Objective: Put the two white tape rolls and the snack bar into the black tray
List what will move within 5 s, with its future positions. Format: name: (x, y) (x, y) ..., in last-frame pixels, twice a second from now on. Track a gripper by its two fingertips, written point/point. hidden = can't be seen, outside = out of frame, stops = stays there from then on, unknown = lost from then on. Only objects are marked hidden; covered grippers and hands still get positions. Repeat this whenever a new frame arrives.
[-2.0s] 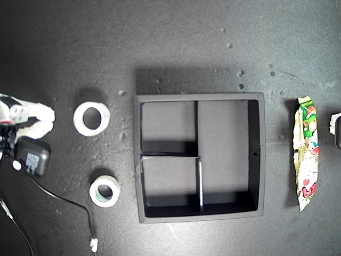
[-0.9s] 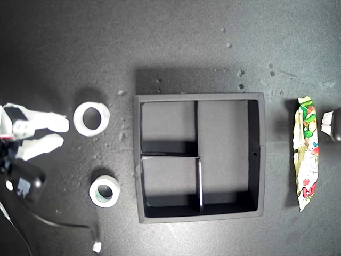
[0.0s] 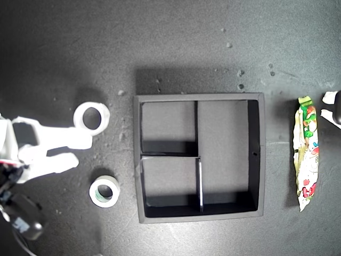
larger white tape roll: (92, 119) (92, 119) (93, 119) (93, 118) (91, 114) (89, 110) (92, 110) (93, 111) (93, 111) (96, 112) (96, 114)
snack bar in colourful wrapper: (306, 153) (306, 153) (306, 153) (306, 153) (306, 153) (306, 153) (309, 153) (314, 147) (314, 145) (309, 135) (304, 129)
robot's left gripper: (78, 159)/(85, 148) (80, 134)/(88, 122) (83, 132)/(90, 119) (84, 139)/(90, 127) (76, 141)/(82, 130) (82, 128)/(85, 122) (103, 130)/(105, 127) (105, 133)/(109, 127) (80, 132)/(87, 112) (84, 132)/(91, 115) (87, 137)/(94, 120)
robot's right gripper: (323, 112)/(325, 107) (325, 117)/(324, 109) (321, 163)/(314, 156) (318, 160)/(310, 154) (317, 160)/(308, 153) (314, 151)/(293, 143) (319, 150)/(303, 143) (313, 142)/(312, 142) (311, 141)/(310, 140) (303, 127)/(302, 126) (303, 123)/(302, 122)

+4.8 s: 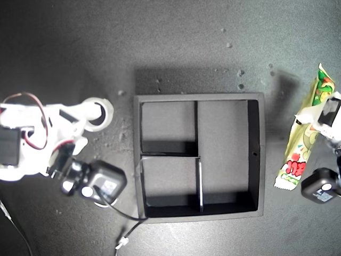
larger white tape roll: (96, 114) (96, 114) (101, 114) (111, 115) (143, 120) (163, 129) (174, 135) (177, 138) stops
smaller white tape roll: (104, 191) (104, 191) (104, 191) (104, 191) (104, 191) (104, 191) (104, 191) (104, 191) (104, 191) (100, 190) (94, 189)
snack bar in colourful wrapper: (306, 129) (302, 128) (270, 127) (247, 126) (250, 123) (243, 132) (232, 135) (221, 140) (215, 146) stops
robot's left gripper: (86, 137)/(92, 120) (86, 136)/(92, 120) (87, 126)/(88, 124) (105, 130)/(106, 128) (135, 136)/(136, 134) (154, 146)/(155, 144) (160, 151)/(173, 135) (99, 165)/(110, 148) (86, 210)/(95, 198) (89, 209)/(98, 198) (91, 199)/(94, 196)
robot's right gripper: (302, 123)/(301, 122) (297, 121)/(296, 120) (252, 122)/(251, 121) (246, 112)/(245, 111) (245, 111)/(244, 110) (234, 126)/(233, 125) (234, 130)/(232, 130) (247, 111)/(234, 103) (270, 93)/(269, 93) (282, 95)/(282, 95) (305, 116)/(305, 116)

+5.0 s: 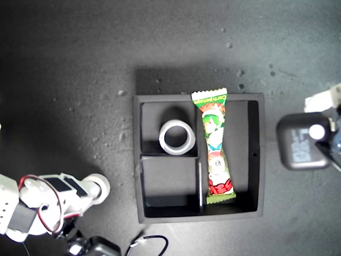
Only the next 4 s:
smaller white tape roll: (94, 189) (120, 187) (149, 190) (168, 194) (168, 187) stops
robot's left gripper: (91, 199)/(94, 196) (99, 193)/(100, 192) (141, 199)/(143, 198) (155, 206)/(164, 198) (120, 183)/(121, 182) (65, 134)/(65, 133) (57, 126)/(57, 126) (53, 125)/(53, 125) (43, 129)/(43, 129)
robot's right gripper: (305, 116)/(305, 116) (330, 127)/(330, 127) (327, 125)/(327, 125) (325, 127)/(325, 127) (327, 125)/(327, 125) (324, 123)/(324, 123) (331, 117)/(331, 117) (339, 121)/(339, 120) (339, 122)/(339, 122)

